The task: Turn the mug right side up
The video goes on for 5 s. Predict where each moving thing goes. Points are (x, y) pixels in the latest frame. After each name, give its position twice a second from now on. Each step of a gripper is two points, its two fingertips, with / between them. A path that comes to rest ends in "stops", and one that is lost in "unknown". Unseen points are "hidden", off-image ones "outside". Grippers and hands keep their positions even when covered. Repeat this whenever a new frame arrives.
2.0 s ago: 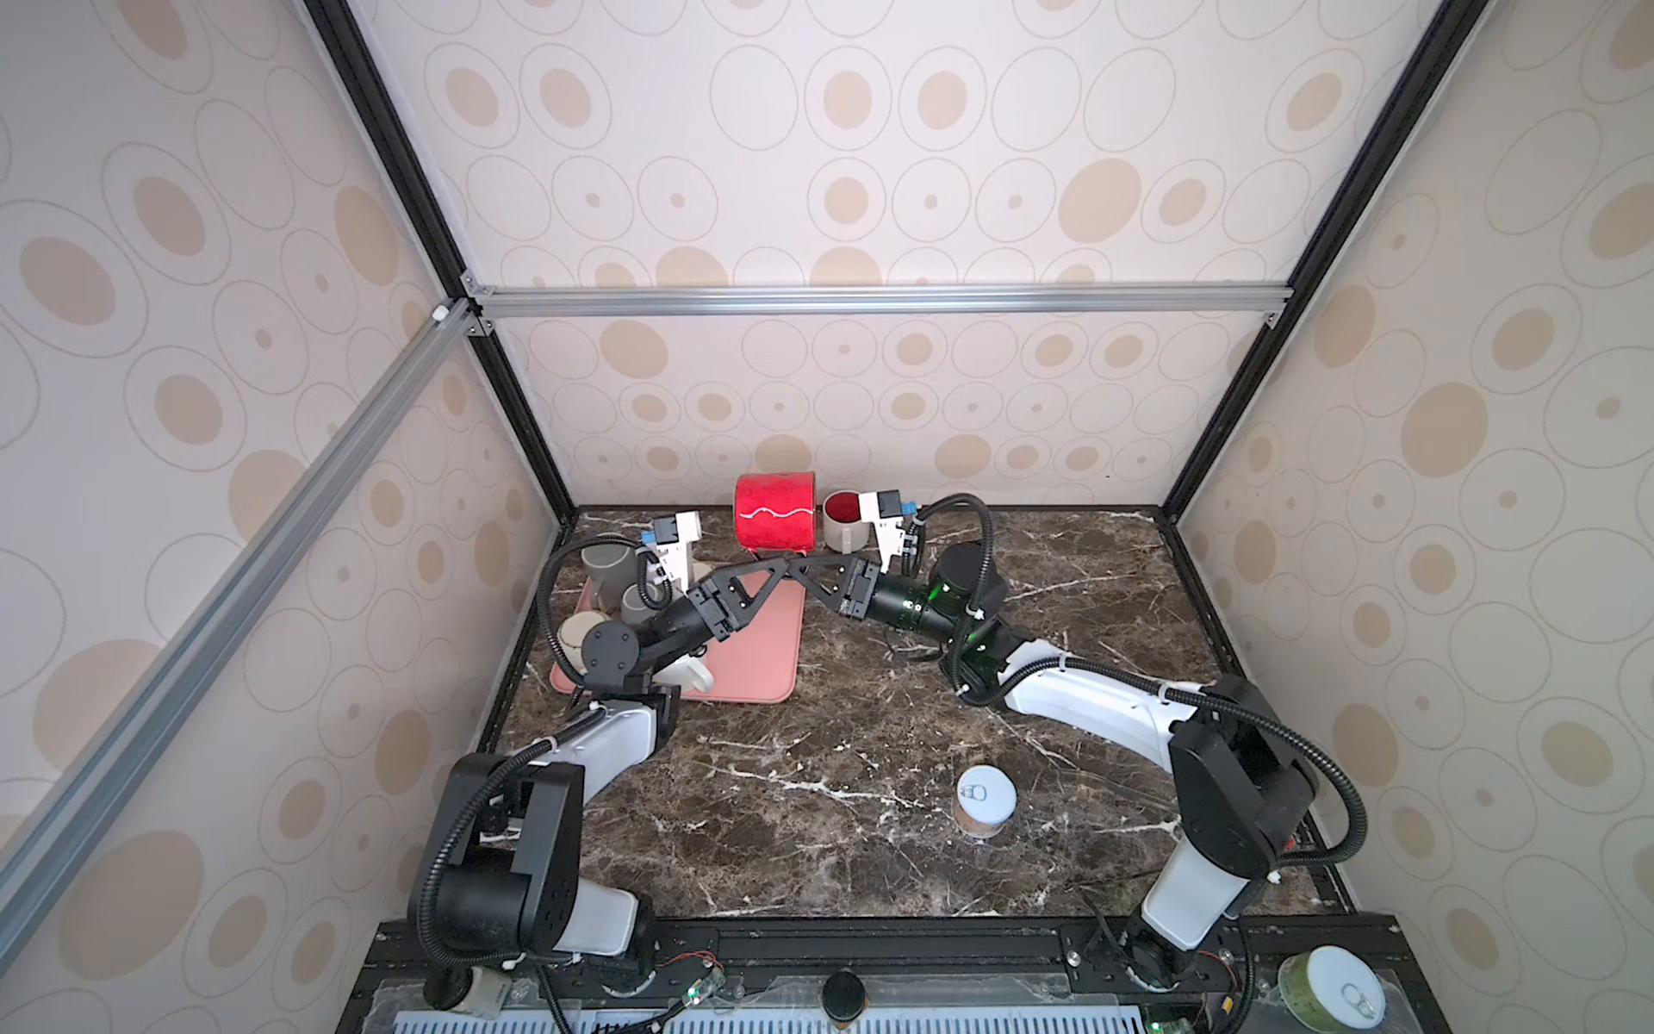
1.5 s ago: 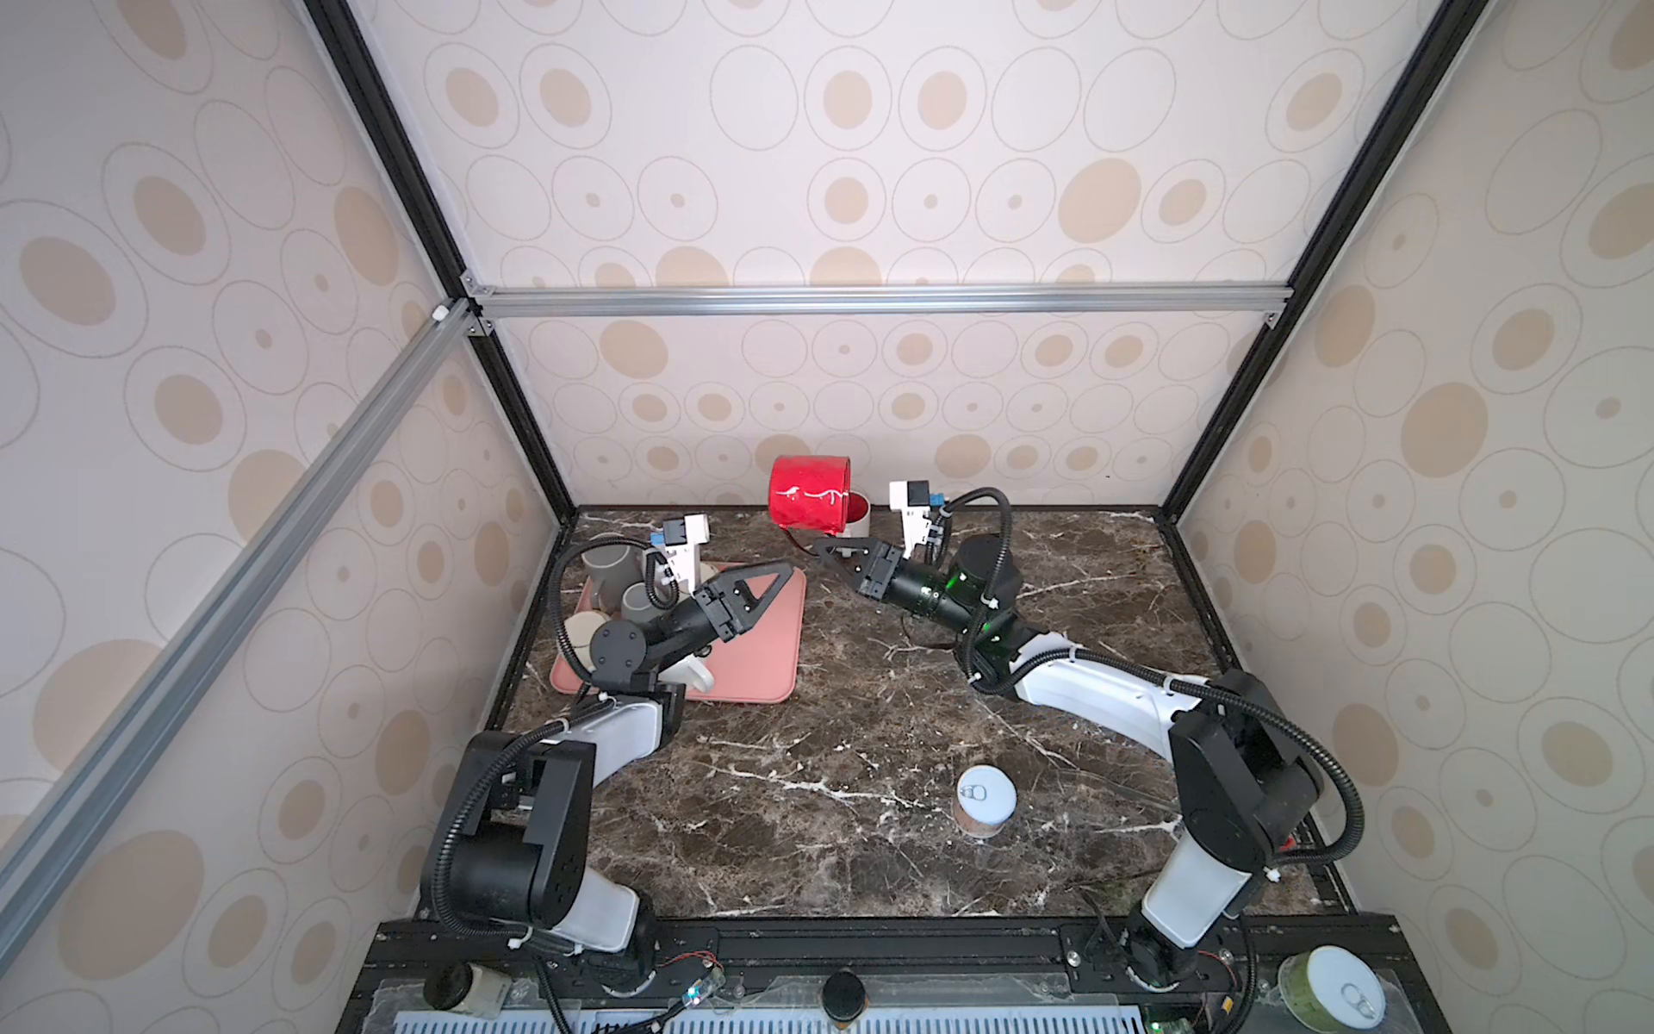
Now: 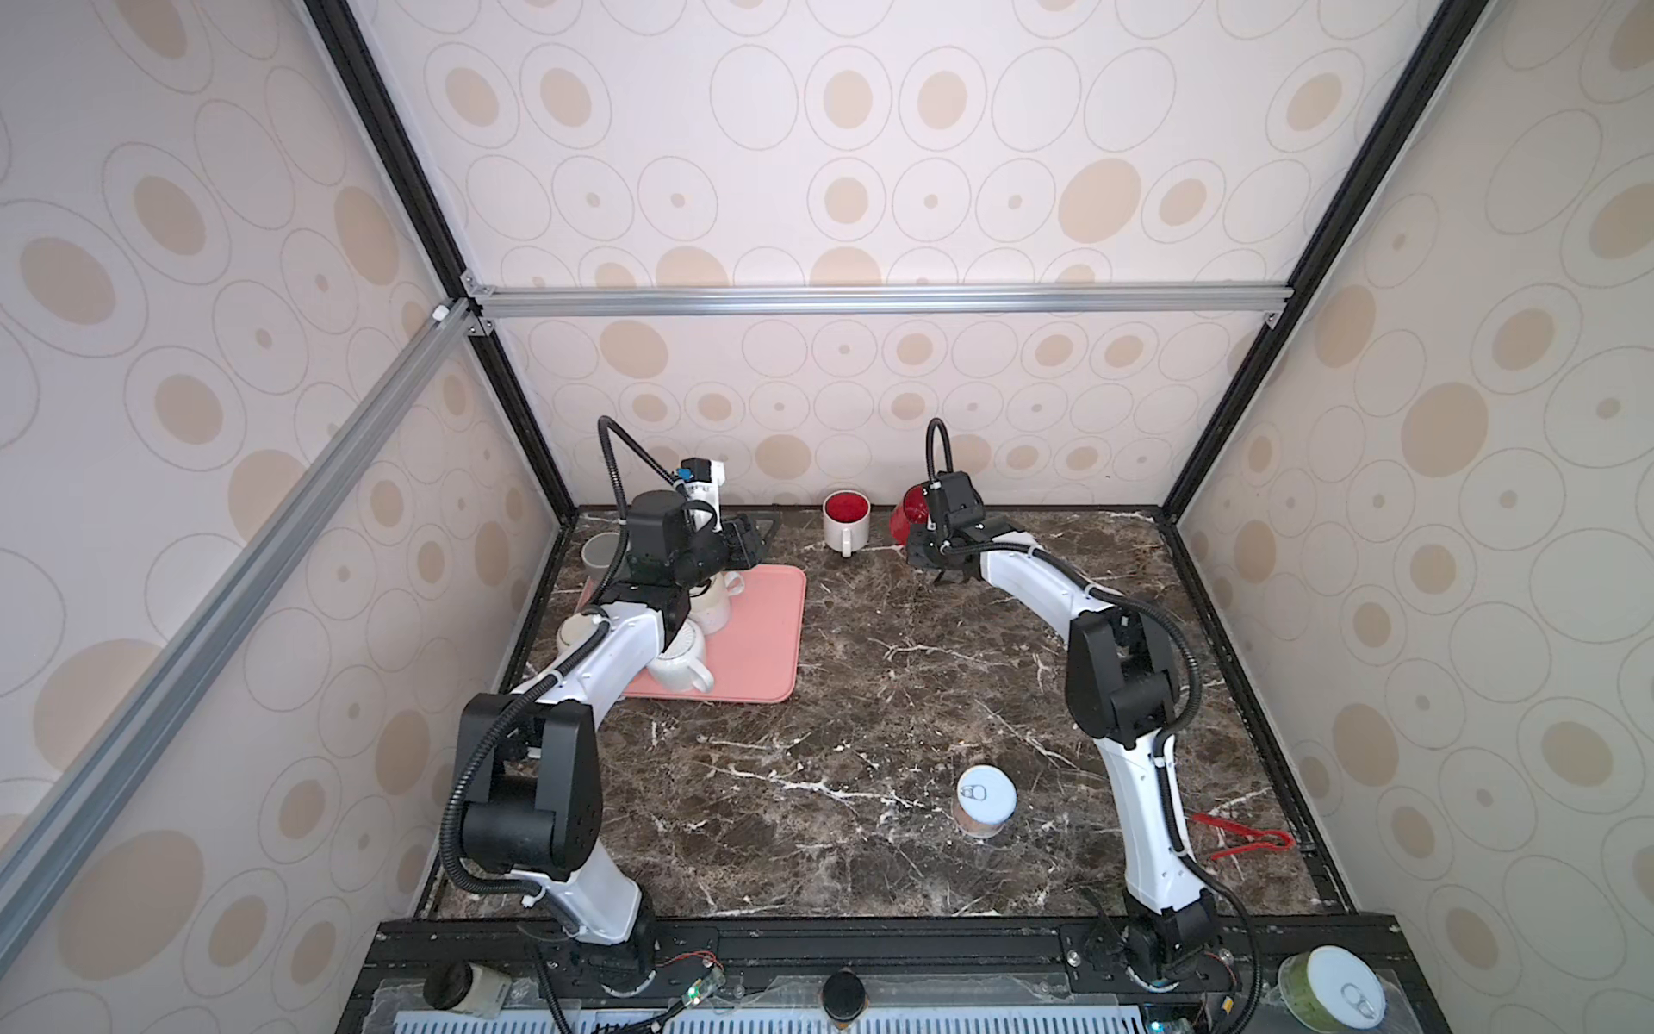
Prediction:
robot's left gripper: (756, 521)/(779, 519) (736, 538)/(764, 537) (730, 545)/(759, 545) (716, 537)/(750, 538) (660, 551)/(712, 550) (667, 605)/(714, 598) (671, 631)/(715, 623) (647, 654)/(689, 641) (671, 691)/(709, 677) (686, 698)/(717, 684) (689, 690)/(697, 687)
robot's right gripper: (923, 537)/(929, 537) (915, 539)/(920, 539) (902, 528)/(923, 529) (905, 530)/(929, 531) (931, 556)/(957, 557) (898, 628)/(923, 626) (862, 643)/(888, 639) (814, 666)/(839, 659) (810, 668)/(833, 659) (819, 695)/(842, 686) (818, 693)/(841, 684)

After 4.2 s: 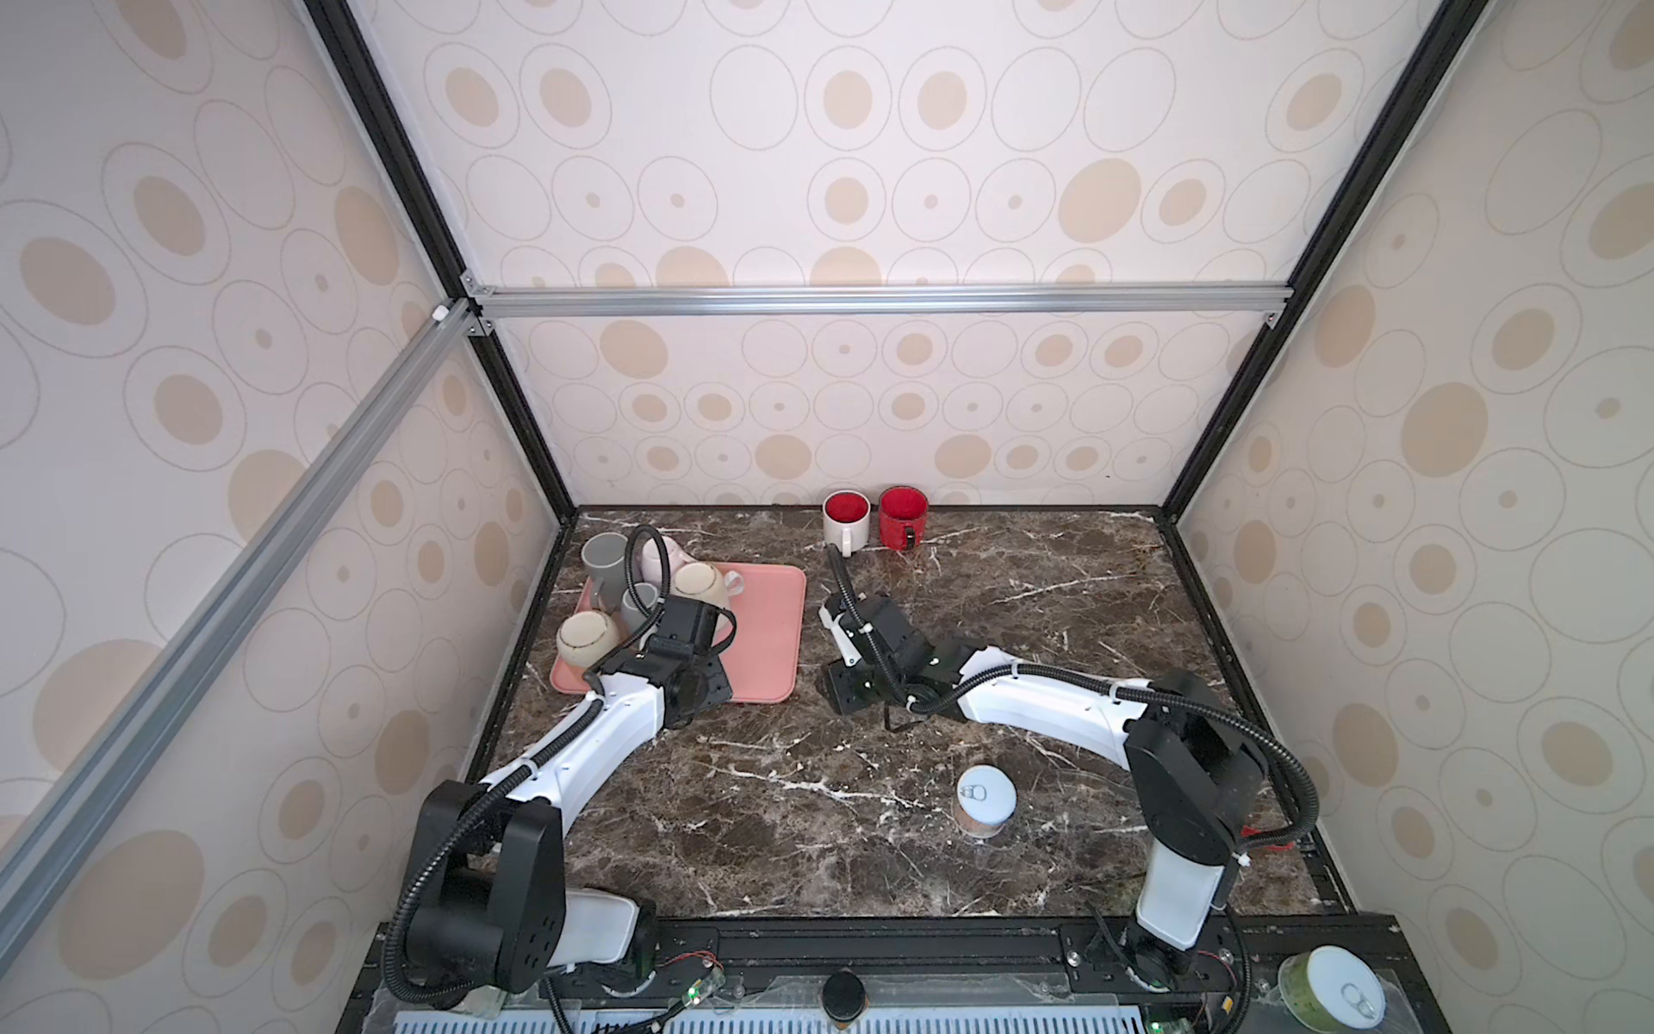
white mug: hidden hidden hidden hidden (765, 618) (766, 608) (768, 600) (766, 601) (768, 588) (771, 550) (775, 509)
robot's left gripper: (682, 697)/(713, 683) (685, 699)/(713, 686) (687, 692)/(696, 689) (704, 699)/(712, 696) (760, 663)/(768, 663) (753, 647)/(785, 652) (753, 645)/(774, 647) (756, 645)/(765, 646) (753, 637)/(762, 638) (756, 580)/(764, 579) (772, 549)/(774, 550)
robot's right gripper: (815, 681)/(838, 671) (819, 695)/(842, 686) (812, 689)/(835, 680) (814, 684)/(837, 676) (830, 672)/(853, 667) (839, 673)/(863, 667) (843, 674)/(868, 668) (845, 676)/(869, 670) (855, 667)/(880, 662) (856, 614)/(876, 611) (814, 586)/(824, 581)

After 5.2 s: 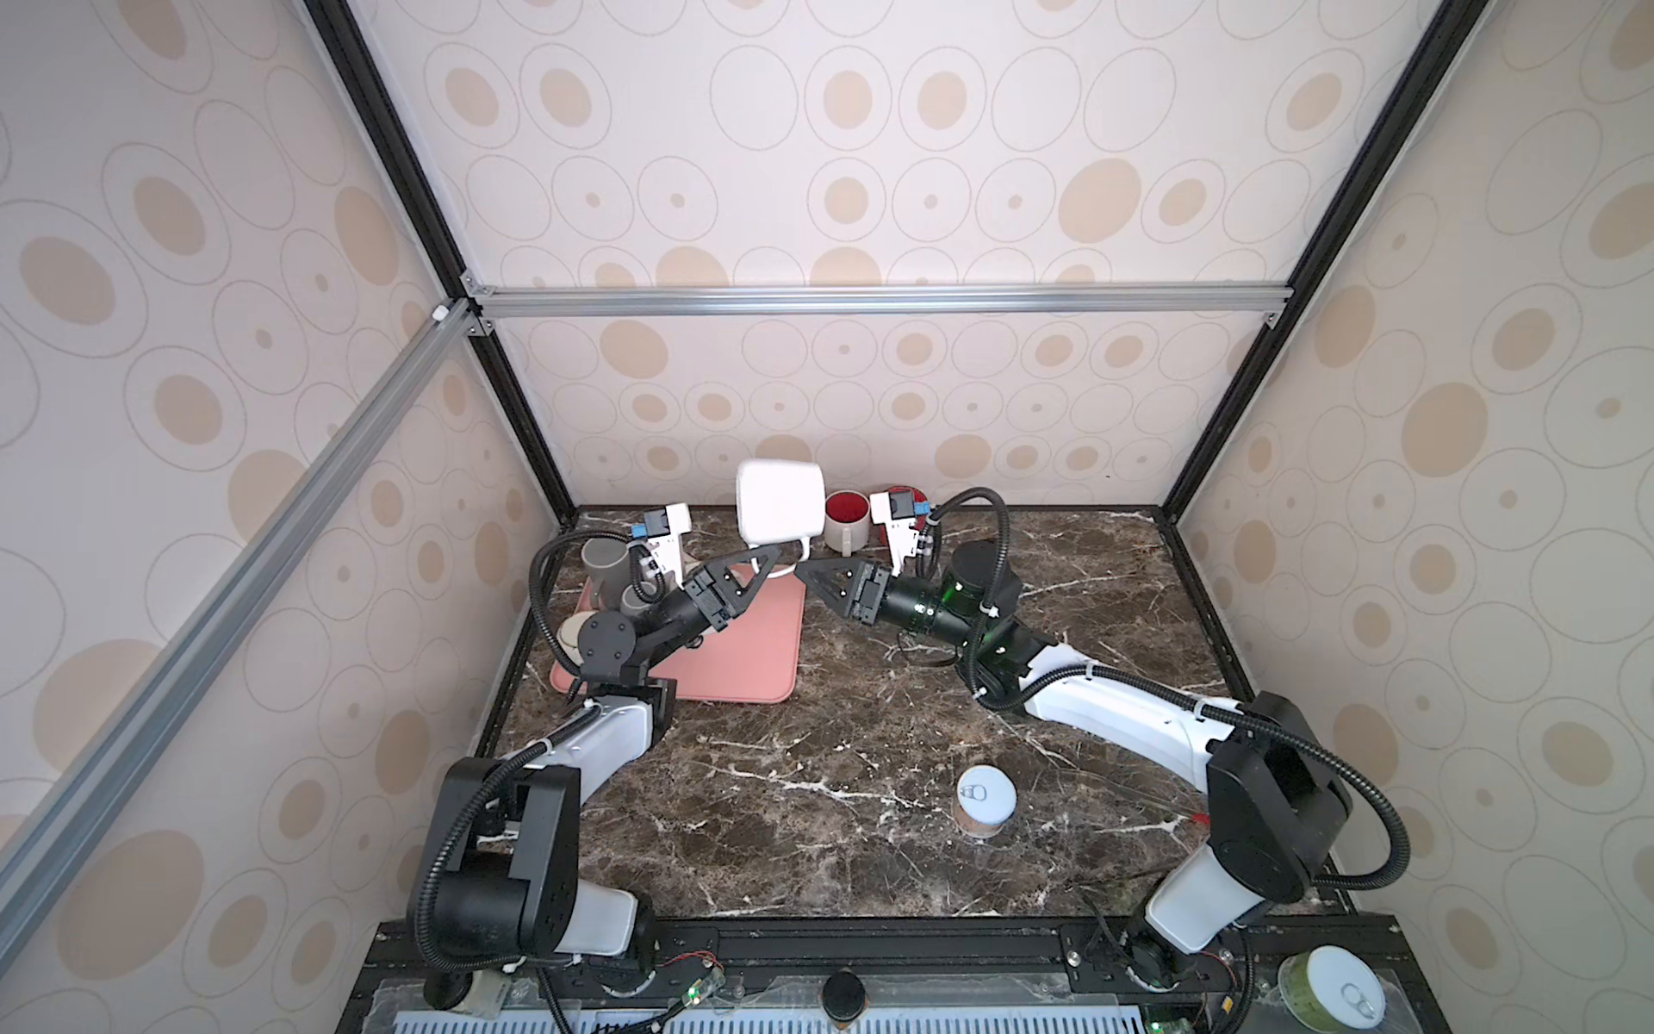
white mug: (781, 504) (781, 509) (781, 509) (793, 511) (858, 519) (916, 542) (920, 570) stops
robot's left gripper: (775, 548)/(775, 549) (779, 555)/(778, 555) (780, 556)/(779, 557) (780, 559)/(782, 564) (764, 575)/(776, 577) (753, 597)/(770, 596) (744, 604)/(765, 604) (746, 612)/(766, 612) (745, 613)/(765, 613) (725, 603)/(755, 602) (696, 542)/(733, 542)
robot's right gripper: (800, 571)/(809, 567) (786, 556)/(789, 555) (788, 554)/(789, 554) (800, 548)/(802, 549) (871, 552)/(877, 554) (929, 566)/(938, 566) (931, 586)/(939, 585) (929, 592)/(937, 591) (927, 588)/(940, 587) (919, 566)/(945, 564) (915, 604)/(944, 602)

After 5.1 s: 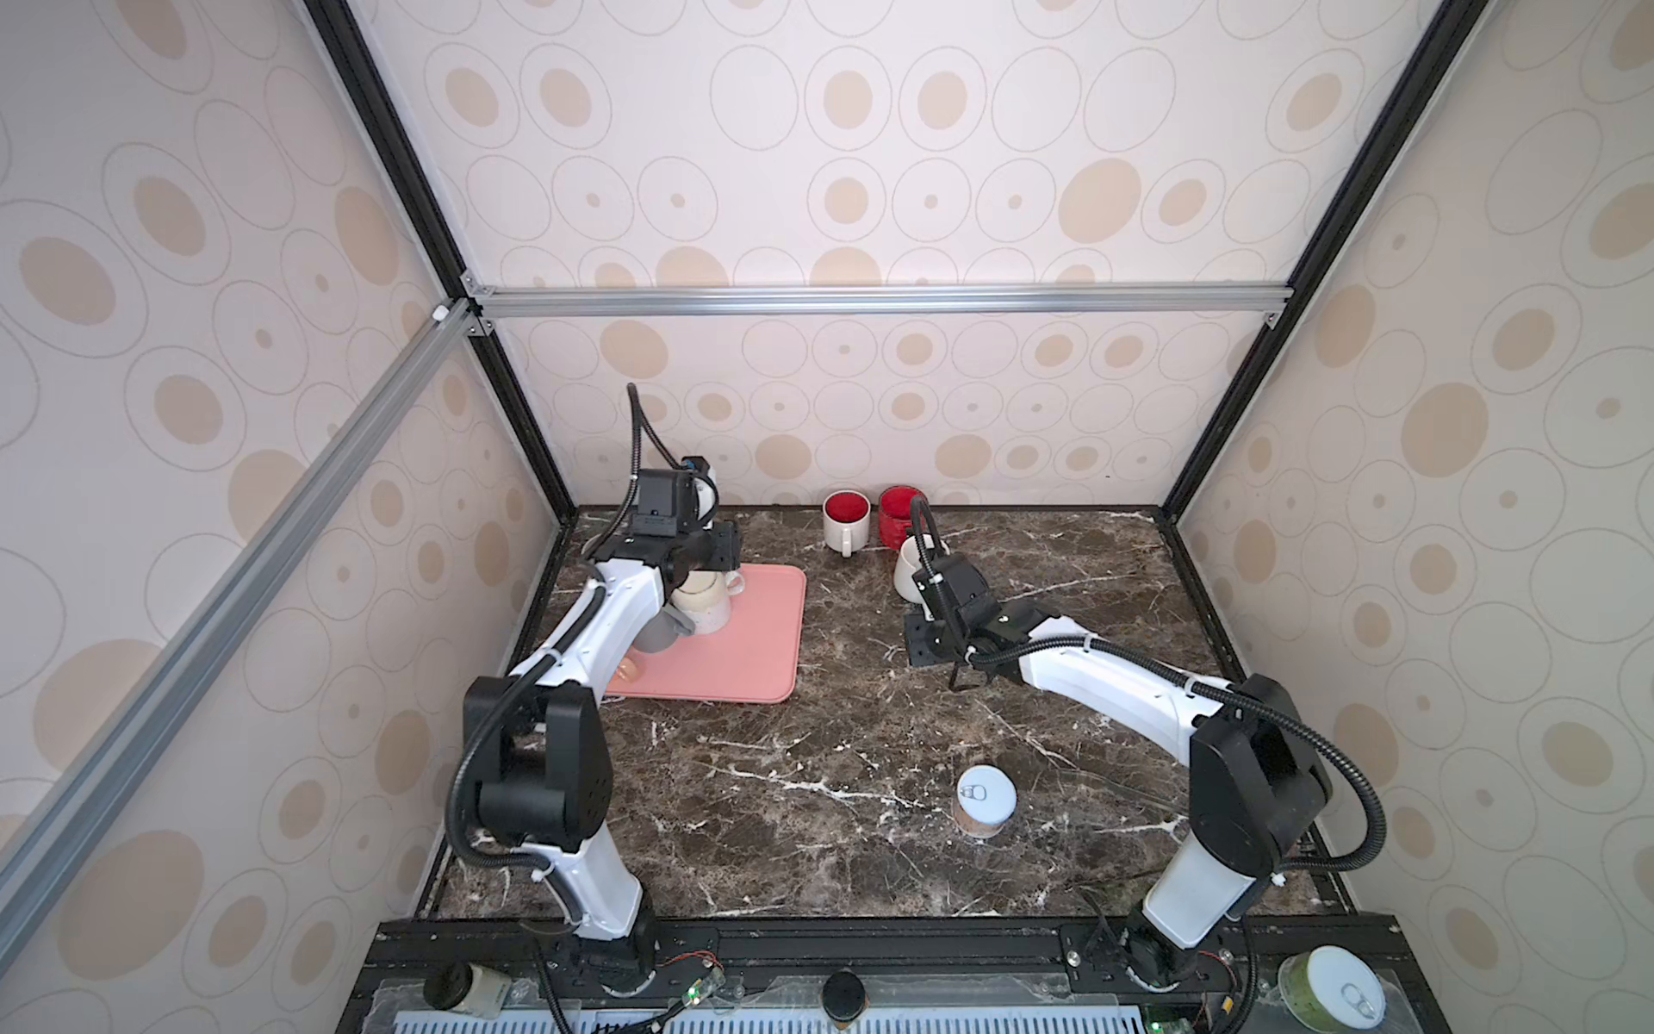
cream speckled mug: (700, 597) (700, 600) (698, 609) (693, 623) (677, 626) (679, 622) (680, 619) (692, 605) (718, 578) (743, 552) (758, 530)
robot's left gripper: (707, 539)/(743, 539) (740, 554)/(767, 560) (730, 587)/(760, 595) (708, 655)/(741, 661) (673, 656)/(715, 649) (671, 673)/(703, 663) (679, 674)/(694, 670) (696, 669)/(705, 666) (714, 642)/(724, 640) (753, 594)/(759, 595) (776, 574)/(777, 576)
robot's right gripper: (907, 631)/(935, 628) (865, 687)/(892, 681) (863, 686)/(890, 680) (864, 695)/(891, 689) (849, 690)/(875, 683) (847, 691)/(874, 684) (846, 683)/(873, 676) (846, 673)/(874, 667) (842, 660)/(869, 654) (829, 614)/(850, 610) (803, 596)/(808, 597)

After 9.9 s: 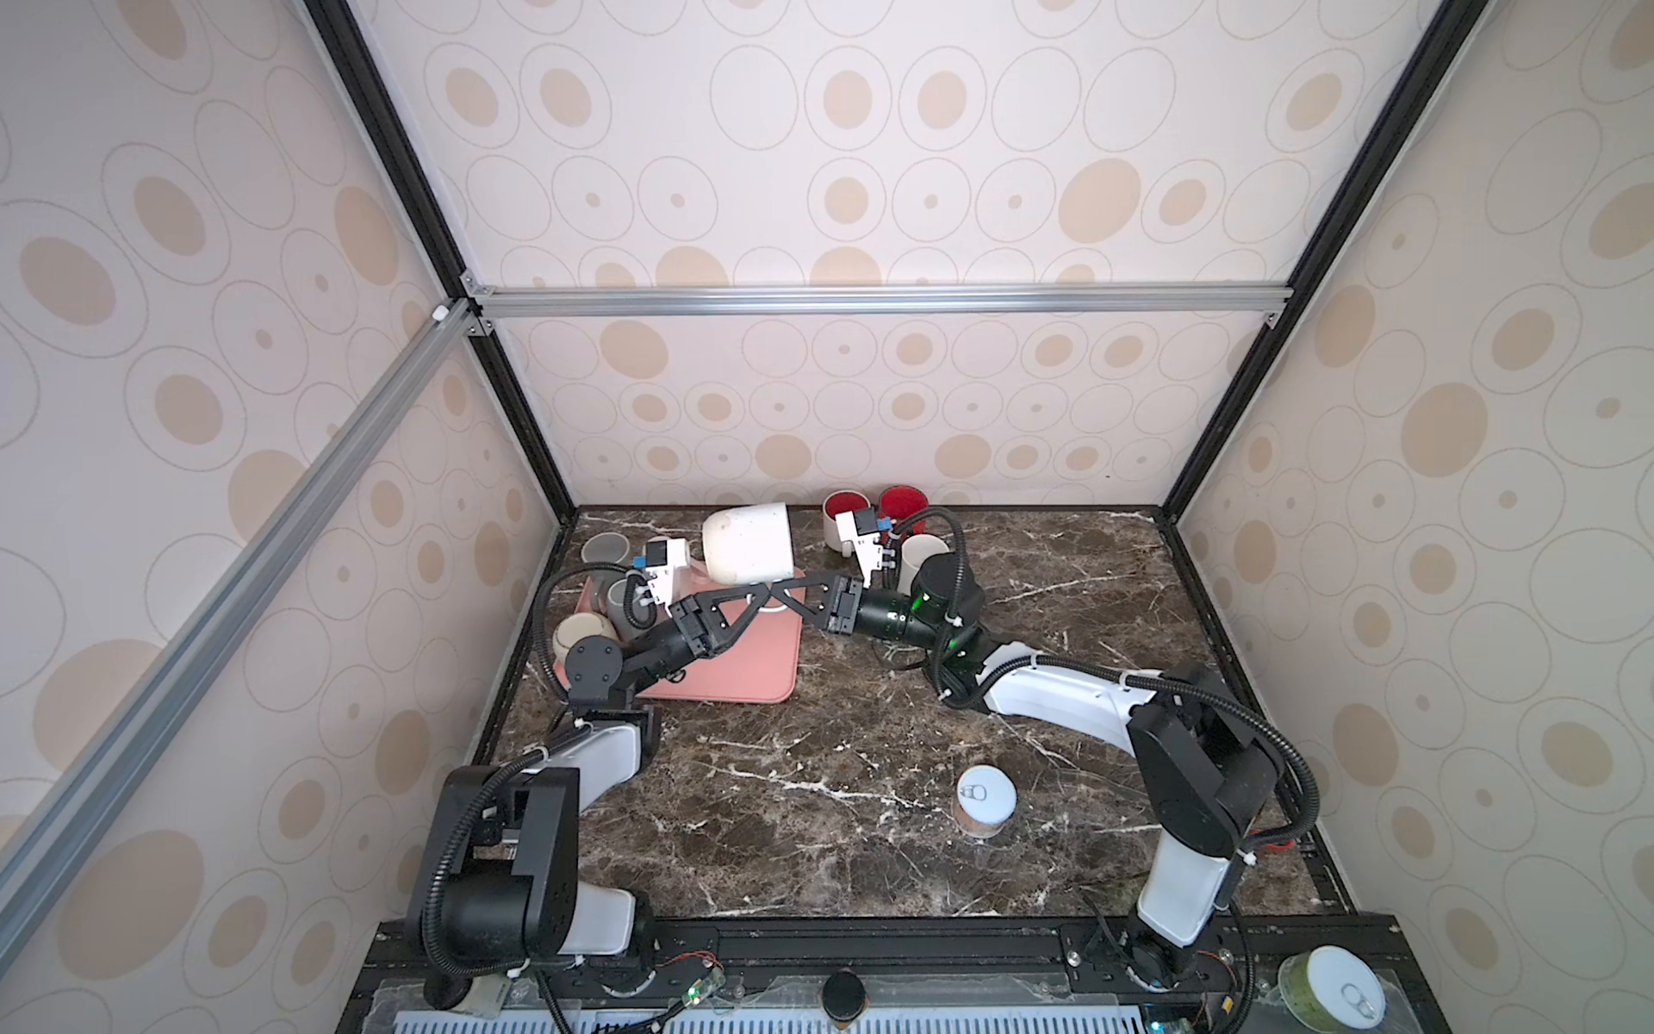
cream speckled mug: (747, 548) (754, 555) (777, 561) (830, 571) (855, 574) stops
robot's left gripper: (768, 592)/(767, 590) (770, 598)/(774, 594) (755, 609)/(768, 602) (741, 614)/(761, 606) (741, 604)/(761, 597) (721, 605)/(749, 602) (688, 613)/(726, 610) (591, 623)/(652, 606) (607, 678)/(636, 665) (607, 676)/(637, 660) (611, 680)/(625, 673)
robot's right gripper: (775, 593)/(776, 592) (774, 598)/(776, 598) (792, 595)/(795, 596) (837, 596)/(844, 597) (860, 592)/(868, 592) (854, 589)/(863, 588) (846, 576)/(871, 573) (826, 592)/(854, 586) (833, 669)/(859, 662) stops

